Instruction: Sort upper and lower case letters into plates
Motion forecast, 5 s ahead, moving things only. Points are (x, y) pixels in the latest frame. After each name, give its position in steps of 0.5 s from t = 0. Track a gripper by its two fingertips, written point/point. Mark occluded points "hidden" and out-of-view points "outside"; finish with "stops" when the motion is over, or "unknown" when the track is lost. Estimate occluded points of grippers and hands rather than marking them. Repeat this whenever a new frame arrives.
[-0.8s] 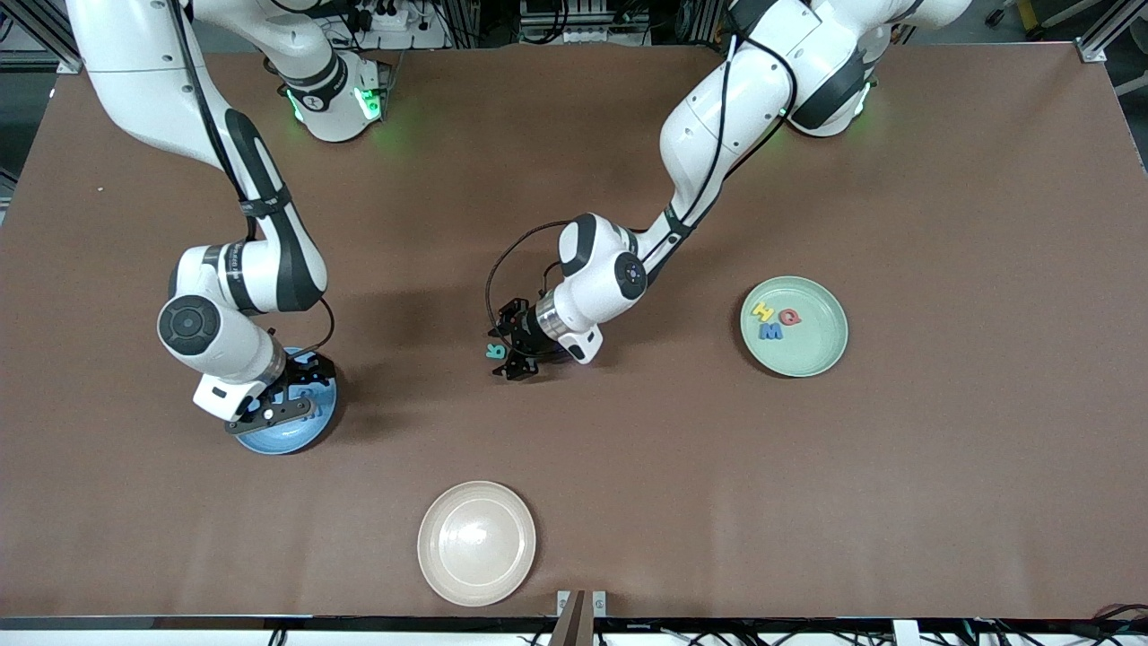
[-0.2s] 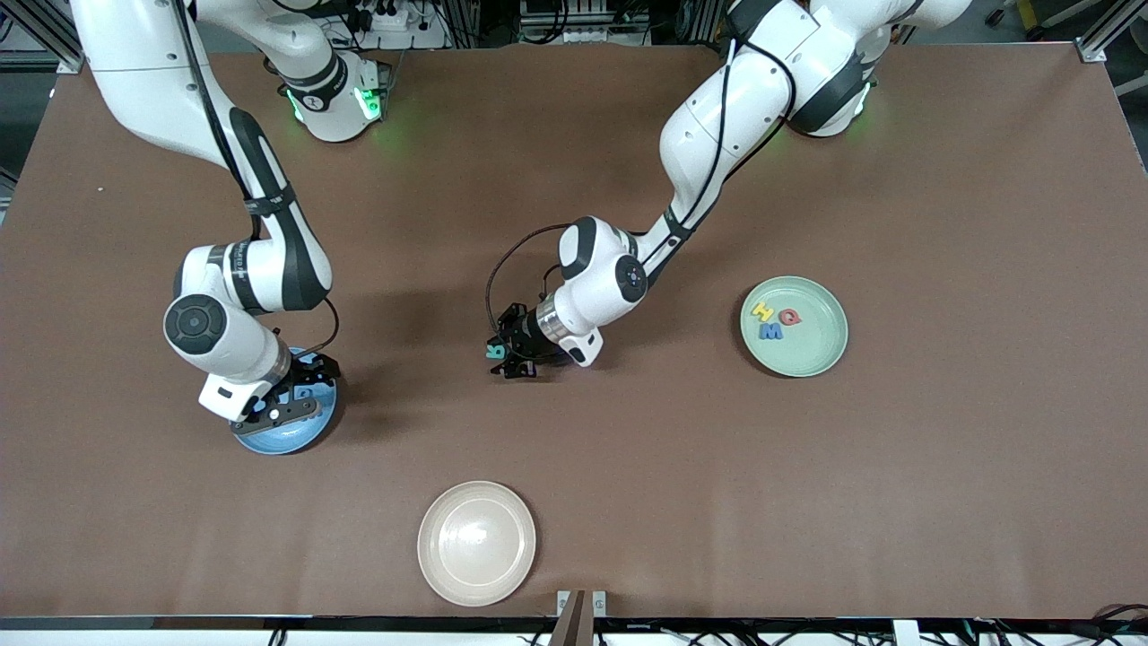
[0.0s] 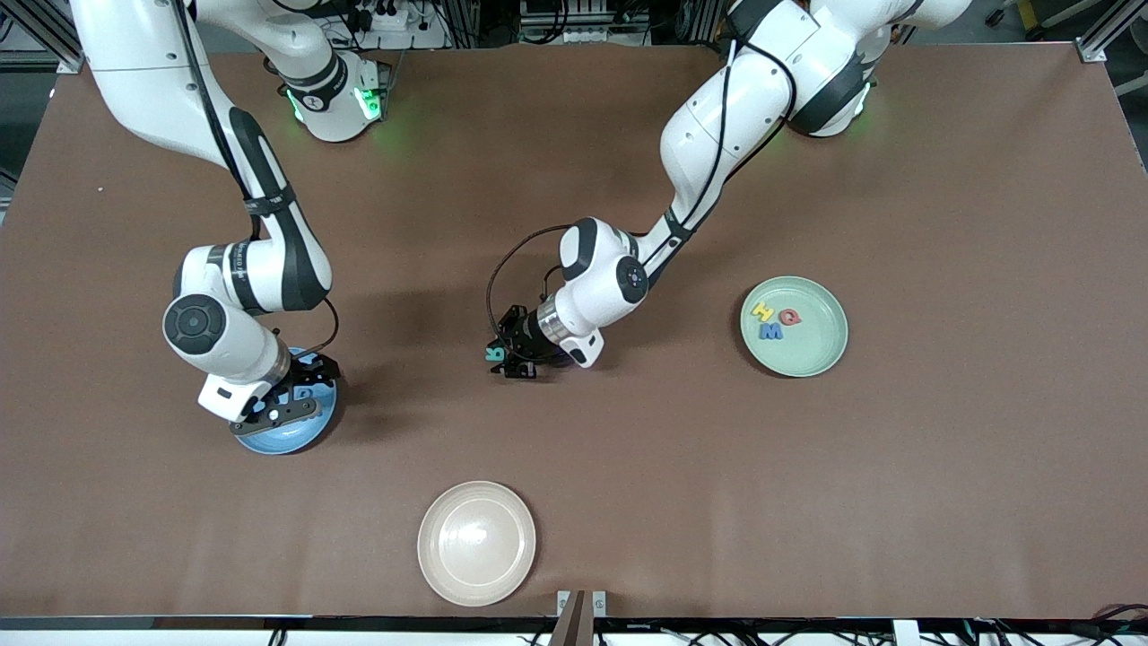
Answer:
teal letter R: (495, 353) (495, 361) (503, 372) (549, 385) (587, 395) hidden hidden hidden (814, 332) stops
robot's left gripper: (493, 372)/(490, 348) (494, 370)/(492, 357) (499, 381)/(497, 367) (527, 395)/(527, 379) (601, 404)/(609, 391) (724, 361)/(738, 356) (782, 324)/(797, 322) (814, 324)/(830, 323) (800, 327)/(841, 325) (823, 350)/(875, 351) (884, 347)/(948, 352)
robot's right gripper: (279, 397)/(329, 382) (279, 398)/(328, 383) (281, 398)/(331, 383) (350, 375)/(399, 370) (450, 323)/(496, 333) (482, 306)/(522, 325) (489, 306)/(524, 330) (490, 304)/(524, 330) (494, 303)/(529, 327) (508, 313)/(525, 324) (510, 317)/(520, 324)

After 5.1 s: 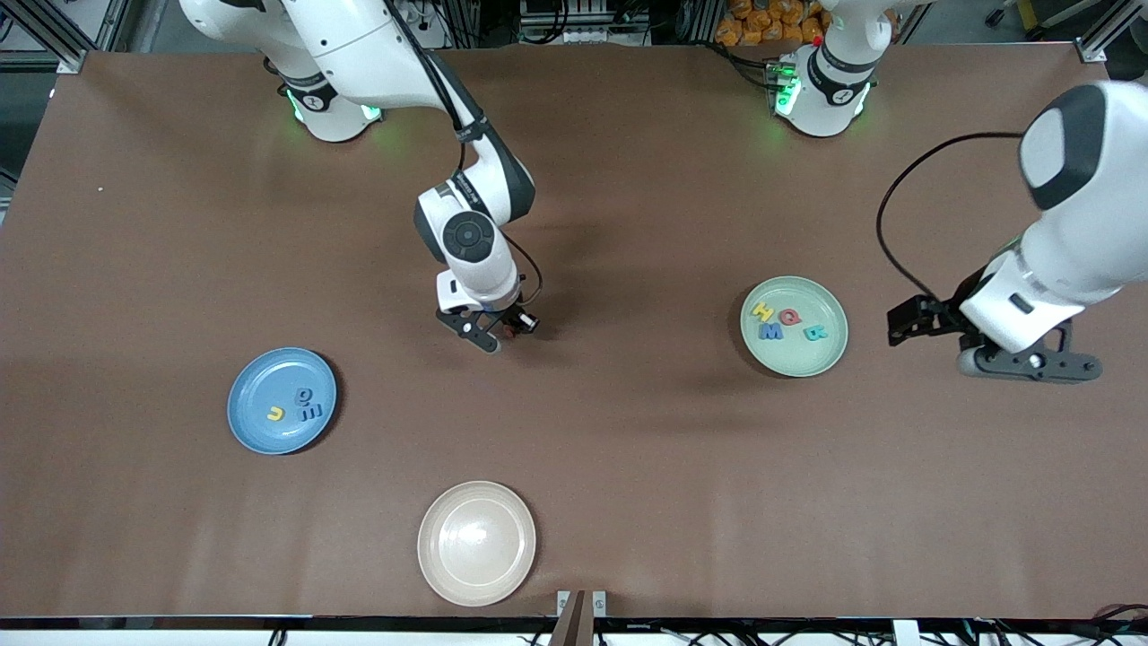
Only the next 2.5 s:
robot's left gripper: (892, 341)/(958, 346) (921, 308)/(993, 313) (923, 261)/(999, 268) (937, 236)/(1013, 239) (954, 237)/(1029, 238) (961, 236)/(1037, 239)
robot's right gripper: (508, 320)/(518, 327) (429, 364)/(441, 370) (306, 387)/(320, 390) (267, 390)/(298, 391) (245, 378)/(298, 373) (186, 312)/(247, 304)

